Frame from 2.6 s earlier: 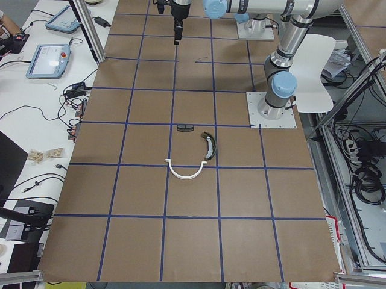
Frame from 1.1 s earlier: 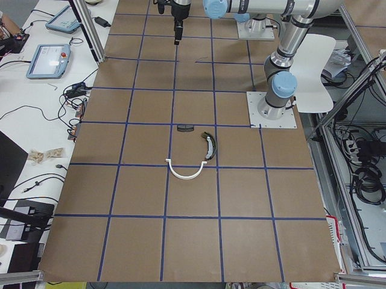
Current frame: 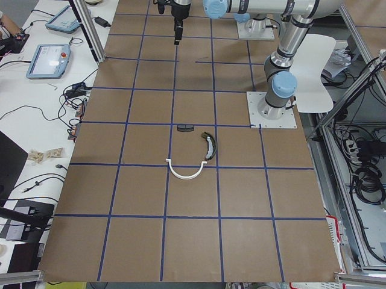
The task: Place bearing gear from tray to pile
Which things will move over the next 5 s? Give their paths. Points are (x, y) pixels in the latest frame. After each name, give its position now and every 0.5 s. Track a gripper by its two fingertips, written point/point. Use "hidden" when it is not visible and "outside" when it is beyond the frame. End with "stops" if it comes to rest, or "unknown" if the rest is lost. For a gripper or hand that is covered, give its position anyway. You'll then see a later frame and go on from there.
robot's left gripper: (176, 45)/(176, 33) (176, 45)/(176, 33) (176, 45)/(176, 33) (177, 45)/(176, 33) (177, 45)/(176, 33) (177, 45)/(176, 33) (177, 45)/(176, 32) (177, 48)/(176, 36) (182, 67)/(181, 55) (180, 76)/(179, 65) (185, 70)/(183, 60)
robot's right gripper: outside outside outside (173, 2)/(174, 0) (172, 33)/(173, 31) (178, 56)/(179, 54) (185, 63)/(186, 61) (179, 60)/(183, 53) (171, 26)/(176, 19) outside outside

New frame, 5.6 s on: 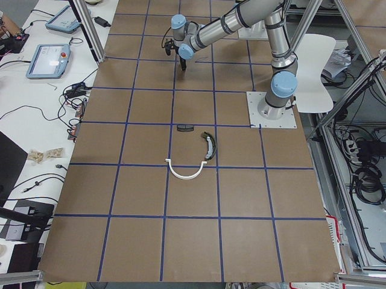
small black bearing gear: (185, 66) hidden hidden hidden (167, 81) (170, 103) (172, 124) (175, 139) (180, 143) stops
small black bearing gear: hidden hidden hidden hidden hidden hidden hidden hidden hidden (179, 32) (183, 43)
robot's left gripper: (184, 71)/(183, 61) (185, 70)/(185, 67) (185, 69)/(185, 66) (174, 70)/(173, 66) (166, 85)/(166, 81) (165, 110)/(166, 106) (172, 135)/(172, 130) (174, 142)/(175, 134) (171, 142)/(175, 128) (166, 123)/(169, 109) (165, 83)/(164, 71)
robot's right gripper: outside outside outside outside outside outside outside outside outside (177, 22)/(179, 21) (184, 50)/(186, 48)

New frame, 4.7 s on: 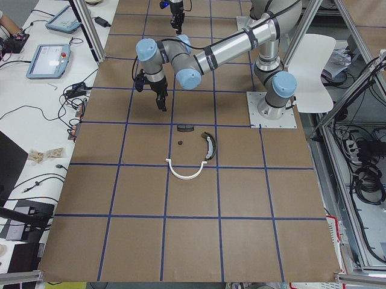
small black bearing gear: (179, 32) (186, 49) (189, 60) (190, 66) (190, 66) (190, 66) (190, 66) hidden hidden hidden hidden
robot's left gripper: (165, 111)/(166, 97) (166, 67)/(165, 56) (173, 46)/(173, 35) (175, 49)/(175, 38) (177, 51)/(177, 40) (177, 65)/(176, 54) (183, 66)/(181, 57) (189, 69)/(188, 60) (192, 70)/(191, 61) (192, 72)/(191, 63) (190, 71)/(190, 65)
robot's right gripper: (179, 34)/(180, 33) (187, 55)/(188, 53) (190, 62)/(192, 59) (185, 60)/(190, 53) (178, 31)/(183, 24) (187, 4)/outside outside outside outside stops

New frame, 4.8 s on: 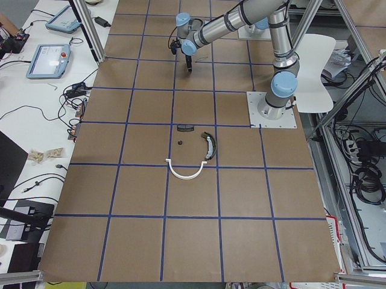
small black bearing gear: hidden hidden hidden hidden (173, 123) (175, 129) (178, 139) (180, 148) stops
robot's left gripper: (191, 72)/(190, 64) (190, 70)/(190, 67) (180, 67)/(179, 64) (173, 78)/(173, 74) (175, 110)/(175, 106) (178, 139)/(178, 135) (178, 148)/(179, 143) (177, 148)/(178, 139) (175, 132)/(177, 119) (174, 80)/(173, 68) (176, 46)/(177, 34)

